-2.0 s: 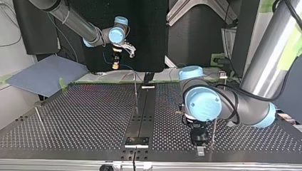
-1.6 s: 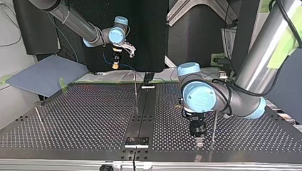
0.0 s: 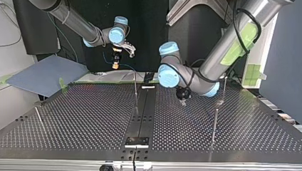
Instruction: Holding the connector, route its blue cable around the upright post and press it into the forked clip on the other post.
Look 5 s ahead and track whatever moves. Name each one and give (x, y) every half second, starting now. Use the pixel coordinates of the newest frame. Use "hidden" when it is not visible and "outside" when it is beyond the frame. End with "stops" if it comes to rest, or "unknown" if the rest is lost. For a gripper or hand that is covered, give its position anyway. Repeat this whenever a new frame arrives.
thin blue cable: (166, 82) (166, 82) (167, 81) (167, 81) (168, 80) (168, 79) (169, 78) (170, 77) (171, 76) stops
robot's left gripper: (186, 101) (184, 93) (177, 89) (177, 86) (175, 82) (169, 77) (162, 78) (159, 76) (159, 77) (158, 77) (160, 74)
robot's right gripper: (116, 65) (116, 65) (116, 65) (117, 64) (120, 62) (123, 62) (123, 62) (125, 63) (130, 64) stops

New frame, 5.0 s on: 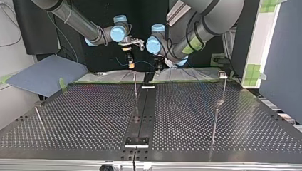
robot's left gripper: (160, 74) (160, 75) (159, 72) (157, 74) (155, 73) (154, 70) (154, 69) (153, 70) (154, 71) (153, 73) (152, 73)
robot's right gripper: (131, 64) (131, 64) (131, 65) (131, 65) (127, 66) (125, 66) (122, 66) (118, 69) (119, 71) (116, 72) (111, 75)

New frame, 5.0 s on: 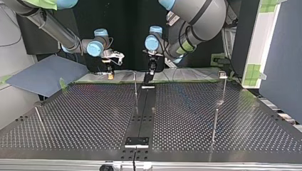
thin blue cable: (168, 76) (166, 78) (165, 79) stops
robot's left gripper: (152, 73) (149, 79) (150, 82) (152, 83) (149, 78) (142, 75) (137, 68) (136, 67) (137, 66) stops
robot's right gripper: (111, 75) (107, 76) stops

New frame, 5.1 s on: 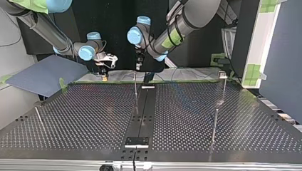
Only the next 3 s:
robot's left gripper: (139, 66) (139, 66) (142, 64) (143, 66) (145, 65) (150, 63) (156, 60)

